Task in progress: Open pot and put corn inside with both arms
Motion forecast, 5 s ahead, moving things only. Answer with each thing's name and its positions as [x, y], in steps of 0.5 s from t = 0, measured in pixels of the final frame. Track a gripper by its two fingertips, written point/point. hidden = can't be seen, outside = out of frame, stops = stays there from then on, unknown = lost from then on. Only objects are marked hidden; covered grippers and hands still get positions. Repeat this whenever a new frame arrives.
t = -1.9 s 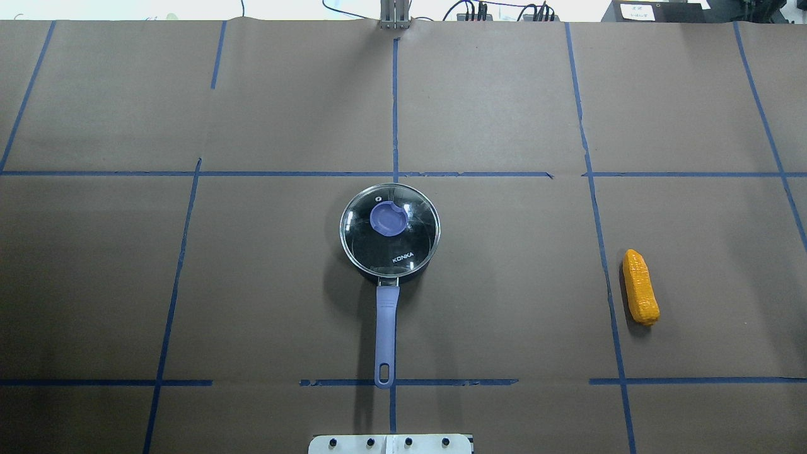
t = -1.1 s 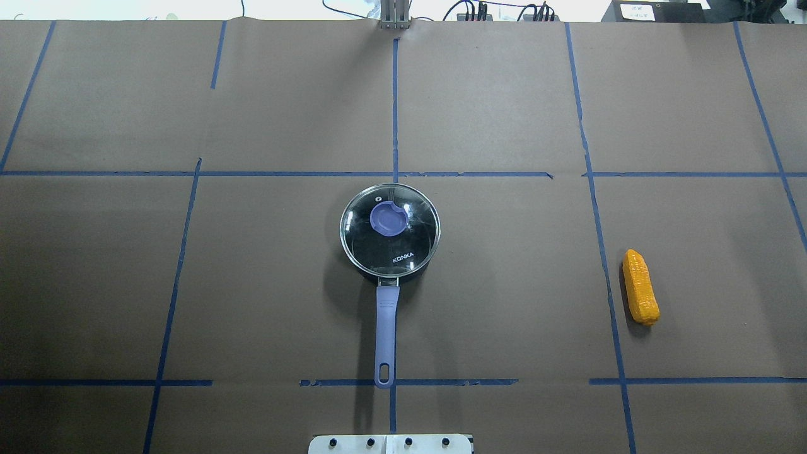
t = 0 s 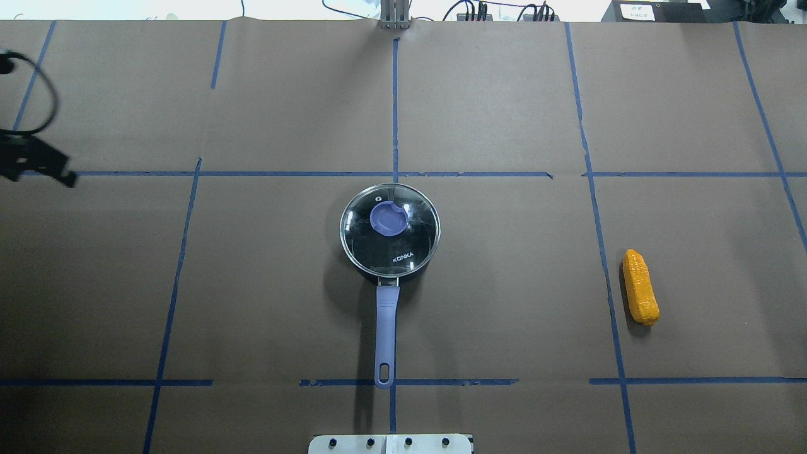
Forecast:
glass lid with blue knob: [390, 230] [390, 230] [390, 230] [390, 230] [390, 229] [394, 228] [389, 219] [301, 221] [251, 238] [242, 248] [242, 251]
robot's left gripper: [22, 176]/[74, 181] [229, 222]/[286, 218] [329, 241]/[385, 240] [362, 232]/[416, 232] [365, 228]/[416, 228] [371, 225]/[414, 224] [372, 213]/[409, 213] [278, 212]/[316, 216] [228, 231]/[263, 237] [222, 241]/[255, 247] [207, 242]/[254, 249]

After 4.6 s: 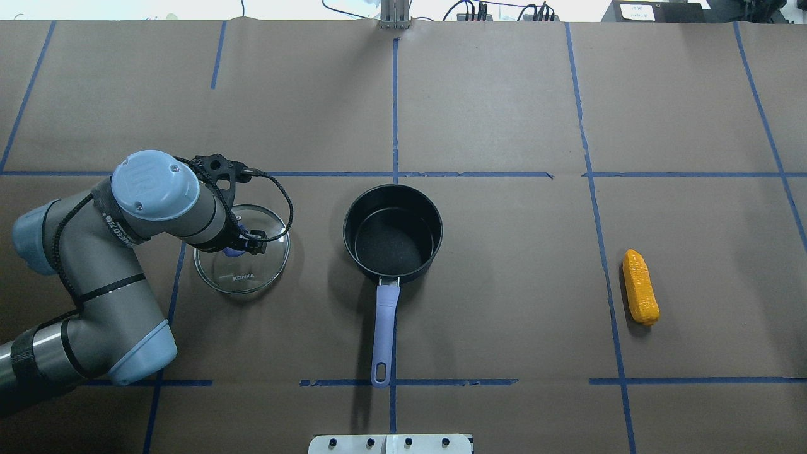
yellow corn cob: [641, 288] [641, 288] [641, 288] [641, 288] [638, 287] [622, 280] [588, 270] [476, 250] [409, 240] [388, 236] [379, 233]
robot's left gripper: [221, 243]/[254, 248] [202, 240]/[250, 248] [112, 230]/[166, 237] [54, 208]/[109, 219] [51, 207]/[107, 218] [50, 206]/[106, 218] [22, 189]/[77, 200] [5, 181]/[59, 191] [4, 181]/[58, 191] [2, 183]/[56, 193] outside/[7, 187]
robot's right gripper: outside outside [756, 247]/[799, 250] [648, 265]/[691, 273] [623, 281]/[665, 289] [624, 288]/[649, 292] [577, 269]/[595, 272] [447, 237]/[466, 245] [396, 235]/[416, 244] [387, 229]/[419, 243] [472, 202]/[520, 224]

